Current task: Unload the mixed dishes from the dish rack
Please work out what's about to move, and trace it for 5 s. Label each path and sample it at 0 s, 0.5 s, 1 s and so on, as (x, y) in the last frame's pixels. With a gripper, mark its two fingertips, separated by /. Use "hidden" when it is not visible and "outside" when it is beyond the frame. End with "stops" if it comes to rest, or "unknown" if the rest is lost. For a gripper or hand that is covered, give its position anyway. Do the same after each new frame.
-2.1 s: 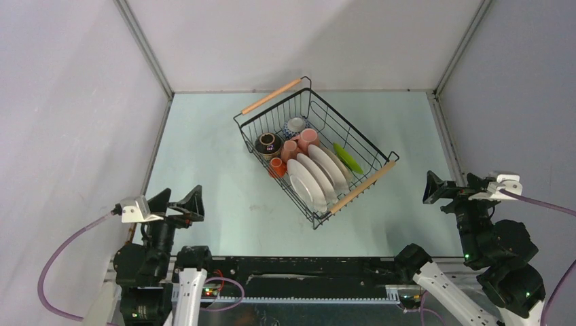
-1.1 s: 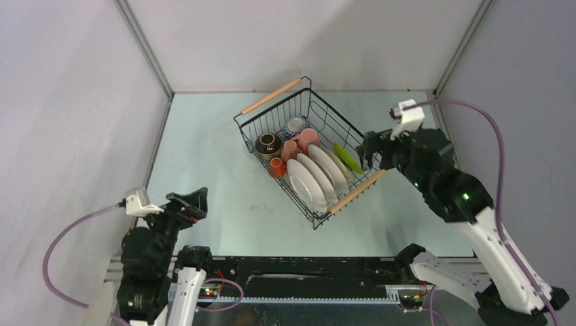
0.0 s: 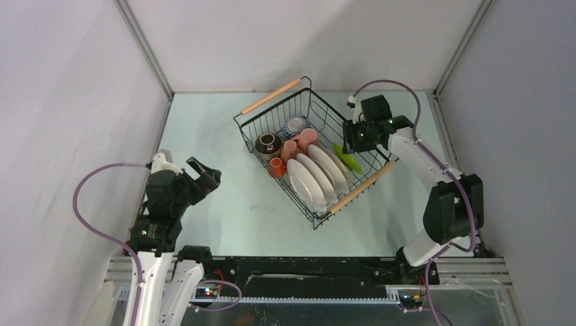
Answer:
lime green plate: (347, 159) (348, 158) (350, 156) (340, 135) (296, 151) (283, 160) (278, 159) (257, 148) (223, 148) (201, 158) (204, 157)
robot's left gripper: (198, 186)/(219, 172) (200, 185)/(221, 172) (206, 182)/(226, 169) (213, 175)/(231, 163) (233, 168)/(246, 157) (251, 164)/(261, 155) (261, 158)/(261, 158) (228, 146)/(228, 146) (200, 155)/(200, 155) (186, 166)/(186, 166) (190, 162)/(191, 159)
robot's right gripper: (344, 152)/(354, 150) (341, 152)/(343, 151) (342, 148)/(342, 148) (326, 140)/(326, 140) (290, 169)/(290, 169) (277, 181)/(277, 181) (274, 183)/(274, 179) (291, 166)/(300, 139) (330, 131)/(356, 114) (341, 137)/(366, 128) (336, 145)/(359, 139)

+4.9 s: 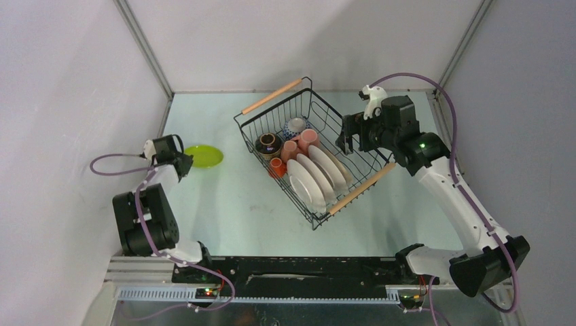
cream plate with dark patch: (336, 164) (336, 164) (336, 164) (336, 164) (337, 165) (340, 161) (334, 153) (324, 146) (297, 153) (276, 158) (268, 159)
robot's left gripper: (189, 163)/(189, 163) (188, 173)/(193, 163) (176, 176)/(192, 156) (179, 173)/(203, 160) (187, 175)/(212, 165) (188, 175)/(213, 165) (193, 174)/(218, 164) (213, 161)/(234, 151) (231, 156)/(246, 146) (246, 162)/(257, 155) (251, 159)/(251, 159)
robot's right gripper: (337, 142)/(361, 134) (338, 147)/(358, 143) (338, 153)/(352, 151) (332, 161)/(344, 160) (332, 165)/(335, 164) (336, 160)/(336, 160) (342, 149)/(342, 149) (327, 159)/(327, 159) (296, 170)/(296, 170) (275, 177)/(275, 177) (267, 182)/(267, 178)

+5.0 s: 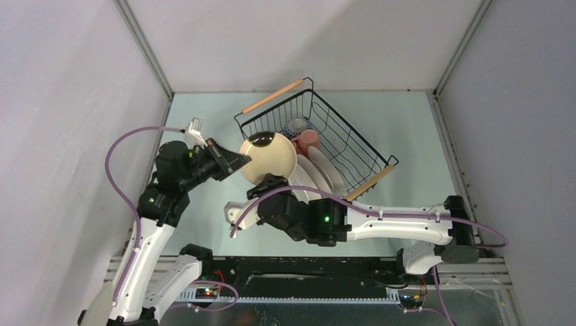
cream plate with dark patch: (267, 159) (244, 149) (214, 147) (201, 152) (205, 154) stops
white plate with lettered teal rim: (327, 170) (327, 170) (327, 170) (327, 170) (327, 170) (327, 170) (327, 170) (327, 170) (328, 168) (329, 164) (329, 155)
robot's left gripper: (249, 158)/(249, 158) (223, 153)/(223, 153) (191, 151)/(191, 151) (188, 157)/(188, 157) (191, 159)/(194, 154) (188, 171)/(200, 156) (194, 168)/(214, 153) (201, 172)/(224, 160) (208, 173)/(230, 163) (215, 171)/(235, 161) (221, 157)/(239, 148)
robot's right gripper: (267, 185)/(266, 174) (285, 172)/(295, 142) (325, 149)/(348, 126) (339, 151)/(364, 136) (337, 153)/(362, 138) (331, 157)/(355, 143) (326, 164)/(346, 153) (325, 165)/(336, 161) (326, 164)/(326, 164) (329, 160)/(329, 160) (334, 156)/(334, 156)

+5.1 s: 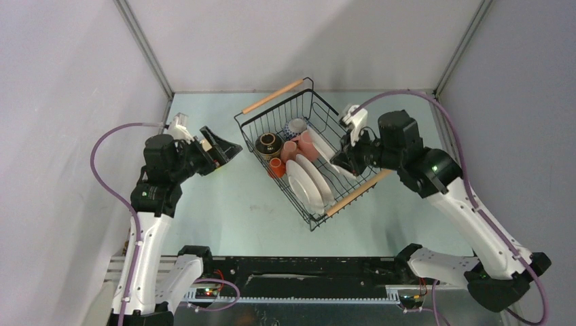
white plate with lettered teal rim: (329, 153) (319, 152) (300, 154) (282, 157) (265, 161) (243, 174) (233, 189) (237, 195) (241, 200) stops
robot's left gripper: (223, 157)/(240, 147) (234, 156)/(249, 146) (244, 154)/(258, 146) (252, 159)/(255, 158) (237, 162)/(237, 162) (212, 184)/(212, 184) (217, 203)/(217, 203) (218, 210)/(226, 200) (211, 212)/(228, 194) (203, 195)/(222, 178) (204, 192)/(226, 179)
robot's right gripper: (331, 159)/(331, 159) (319, 167)/(319, 167) (293, 178)/(293, 178) (278, 183)/(278, 183) (275, 193)/(276, 172) (299, 167)/(317, 138) (320, 153)/(346, 131) (326, 154)/(351, 138) (320, 164)/(339, 153) (314, 170)/(325, 164) (311, 173)/(312, 172)

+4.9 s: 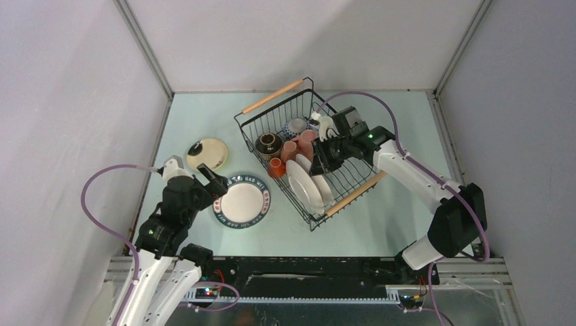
white plate with teal and red rings: (315, 180) (317, 177) (326, 161) (322, 150) (303, 149) (280, 154) (270, 158) (251, 165) (229, 177) (233, 193) (236, 196)
robot's left gripper: (204, 192)/(225, 179) (210, 192)/(232, 180) (217, 187)/(237, 176) (224, 178)/(242, 169) (233, 167)/(247, 157) (236, 164)/(247, 155) (242, 163)/(242, 163) (221, 174)/(221, 174) (201, 191)/(201, 191) (216, 203)/(216, 203) (215, 211)/(226, 197)
robot's right gripper: (311, 173)/(313, 172) (314, 171)/(314, 171) (327, 160)/(327, 160) (324, 163)/(324, 163) (300, 172)/(300, 172) (278, 182)/(278, 182) (269, 187)/(269, 187) (272, 192)/(276, 169) (293, 170)/(310, 144) (307, 162)/(329, 142) (311, 164)/(333, 148)

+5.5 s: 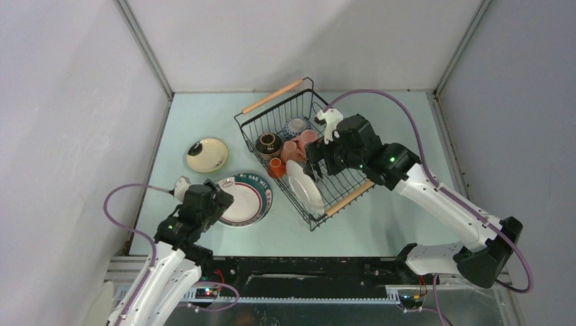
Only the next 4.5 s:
white plate with red characters: (305, 187) (305, 187) (305, 187) (305, 187) (309, 180) (314, 167) (300, 162) (284, 166) (275, 165) (258, 165)
robot's left gripper: (214, 215)/(231, 197) (220, 217)/(238, 201) (219, 205)/(238, 190) (219, 191)/(239, 179) (222, 185)/(241, 174) (226, 178)/(244, 169) (229, 171)/(246, 162) (235, 169)/(249, 159) (246, 168)/(247, 167) (229, 169)/(229, 169)
robot's right gripper: (305, 170)/(325, 157) (301, 173)/(322, 164) (298, 178)/(315, 171) (302, 178)/(303, 178) (307, 174)/(307, 174) (316, 173)/(316, 173) (298, 185)/(298, 184) (281, 190)/(281, 190) (275, 190)/(275, 190) (275, 195)/(275, 177)

